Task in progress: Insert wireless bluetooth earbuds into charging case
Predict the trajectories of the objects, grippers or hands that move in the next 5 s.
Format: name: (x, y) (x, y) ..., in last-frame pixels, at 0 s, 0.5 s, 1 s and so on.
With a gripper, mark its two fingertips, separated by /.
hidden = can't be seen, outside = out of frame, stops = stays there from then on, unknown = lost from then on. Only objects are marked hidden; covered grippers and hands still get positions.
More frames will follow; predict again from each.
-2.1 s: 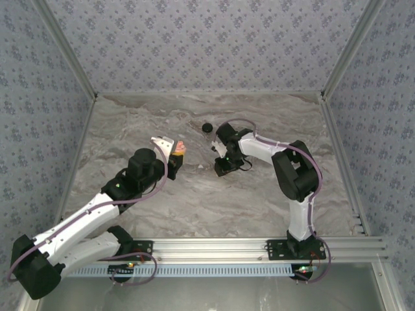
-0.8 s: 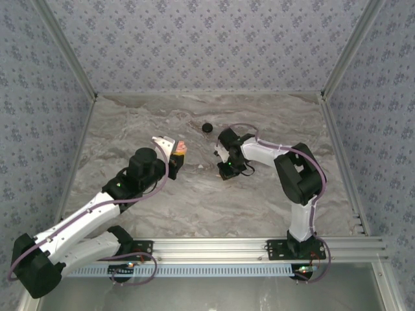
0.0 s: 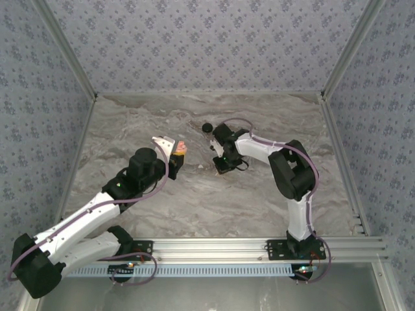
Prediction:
pink charging case: (181, 147) (181, 147) (181, 146) (181, 146) (181, 146) (181, 146) (181, 146) (184, 147) (192, 148) (199, 151) (204, 149)
robot's left gripper: (179, 151)/(182, 153) (179, 151)/(182, 153) (179, 150)/(183, 152) (179, 150)/(183, 152) (179, 150)/(183, 152) (179, 150)/(183, 152) (179, 150)/(183, 152) (182, 151)/(185, 153) (193, 152)/(196, 153) (199, 155)/(202, 156) (205, 153)/(207, 154)
robot's right gripper: (221, 171)/(223, 171) (217, 168)/(219, 167) (216, 165)/(222, 162) (210, 167)/(216, 163) (211, 168)/(217, 165) (212, 169)/(217, 167) (213, 169)/(217, 167) (214, 168)/(217, 166) (219, 159)/(222, 159) (221, 144)/(223, 144) (219, 133)/(221, 133)

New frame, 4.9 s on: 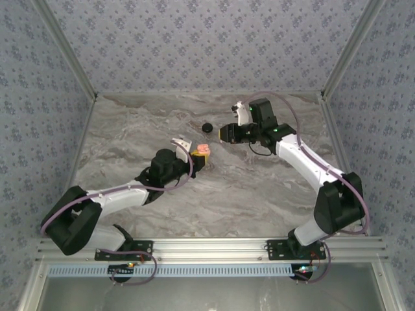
pink charging case: (204, 150) (206, 146) (207, 145) (207, 143) (207, 142) stops
robot's left gripper: (204, 153)/(206, 155) (207, 150)/(209, 152) (209, 149)/(211, 151) (209, 146)/(211, 148) stops
robot's right gripper: (219, 134)/(222, 134) (212, 132)/(214, 131) (208, 133)/(210, 132) (206, 135)/(208, 134) (205, 135)/(207, 134) (205, 136)/(207, 134) (205, 136)/(207, 134) (205, 136)/(207, 134) (205, 136)/(207, 135) (206, 137)/(208, 135) (205, 141)/(208, 139)

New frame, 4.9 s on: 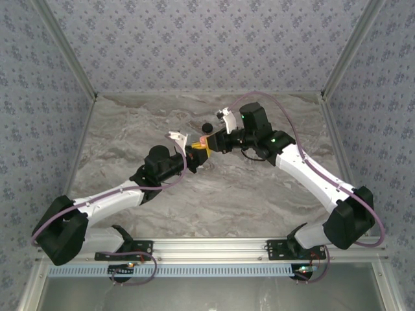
pink charging case: (205, 141) (205, 141) (205, 141) (204, 142) (204, 142) (204, 142) (204, 143) (206, 144) (208, 145) (212, 145) (218, 148)
pink earbud: hidden hidden hidden hidden (207, 142) (207, 143) (207, 144) (209, 144) (211, 145) (216, 146) (221, 149)
robot's left gripper: (207, 145)/(210, 146) (207, 146)/(209, 148) (207, 147)/(209, 148) (206, 147)/(208, 149) (205, 146)/(208, 148) (206, 147)/(208, 148) (206, 148)/(208, 149) (208, 148)/(210, 150) (208, 149)/(210, 151) (212, 149)/(214, 152) (218, 152)/(220, 155)
robot's right gripper: (205, 141)/(208, 139) (204, 143)/(209, 139) (207, 142)/(212, 139) (208, 141)/(214, 138) (213, 143)/(216, 142) (211, 144)/(214, 142) (206, 147)/(209, 145) (205, 146)/(208, 144) (215, 139)/(219, 137) (225, 142)/(228, 141) (221, 143)/(222, 142)

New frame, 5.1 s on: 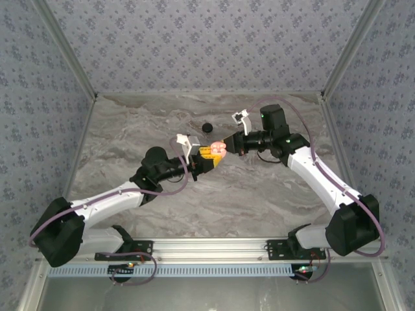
pink charging case: (219, 149) (220, 149) (218, 145) (216, 142) hidden hidden (208, 152) hidden (208, 152) stops
robot's left gripper: (218, 152)/(220, 155) (219, 152)/(221, 155) (220, 151)/(221, 153) (212, 146)/(216, 147) (204, 149)/(207, 149) (207, 153)/(210, 152) (208, 154)/(211, 153) (208, 153)/(212, 152) (201, 153)/(212, 150) (182, 143)/(197, 141) (157, 144)/(175, 144)
robot's right gripper: (220, 143)/(221, 143) (220, 143)/(221, 142) (223, 142)/(224, 141) (242, 140)/(245, 140) (245, 143)/(248, 143) (245, 145)/(248, 145) (246, 146)/(249, 145) (246, 145)/(249, 145) (246, 146)/(251, 146) (255, 149)/(264, 148) (274, 152)/(286, 152)

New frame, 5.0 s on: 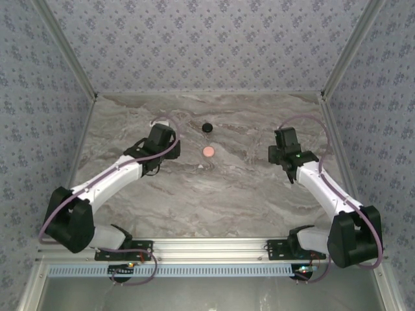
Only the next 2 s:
robot's left gripper: (157, 144)/(175, 144) (129, 147)/(151, 147) (110, 155)/(133, 152) (118, 151)/(140, 150) (122, 148)/(144, 147)
robot's right gripper: (274, 152)/(286, 152) (293, 153)/(309, 156) (300, 154)/(320, 161) (290, 151)/(312, 156) (282, 148)/(304, 150)

